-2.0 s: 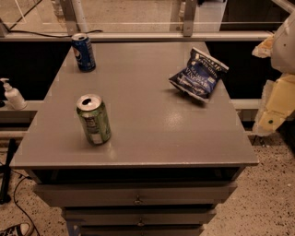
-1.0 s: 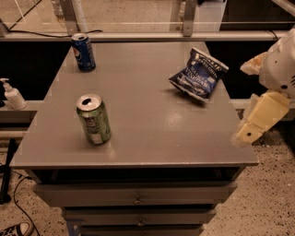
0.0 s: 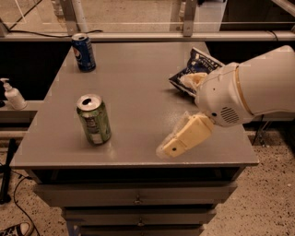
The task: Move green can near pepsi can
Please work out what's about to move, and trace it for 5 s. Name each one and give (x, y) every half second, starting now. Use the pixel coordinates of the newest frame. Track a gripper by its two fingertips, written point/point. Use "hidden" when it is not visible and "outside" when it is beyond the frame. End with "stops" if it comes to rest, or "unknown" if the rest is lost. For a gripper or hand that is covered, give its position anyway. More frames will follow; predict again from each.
green soda can: (94, 120) (94, 120) (94, 120) (94, 120) (94, 120) (92, 120) (88, 120) (83, 121) (83, 122) (83, 108) (85, 77)
robot gripper: (159, 153)/(181, 79) (151, 158)/(173, 84) (125, 173)/(149, 96) (94, 178)/(122, 103) (72, 173)/(102, 100) (67, 162)/(95, 99) (64, 153)/(90, 102) (68, 140)/(83, 111) (73, 137)/(84, 112) (72, 124)/(84, 98) (76, 94)/(88, 67)

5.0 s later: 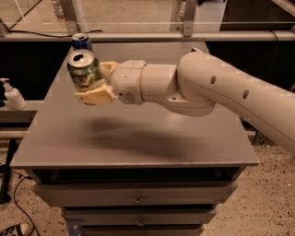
green soda can: (85, 77) (90, 72) (102, 63) (115, 52) (115, 49) (110, 50) (106, 54) stops
robot gripper: (76, 94)/(88, 67) (81, 90)/(92, 63) (93, 79)/(103, 54) (106, 64)/(116, 44) (106, 60)/(116, 41) (103, 61)/(112, 43) (99, 65)/(106, 47) (97, 65)/(106, 47) (96, 64)/(106, 47) (94, 70)/(111, 45) (93, 76)/(116, 42)

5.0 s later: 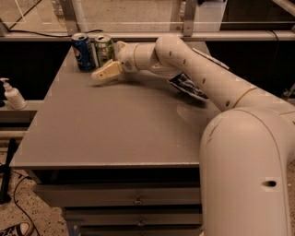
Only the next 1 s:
robot gripper: (93, 76)/(116, 42) (104, 69)/(130, 33) (120, 59)/(149, 16)

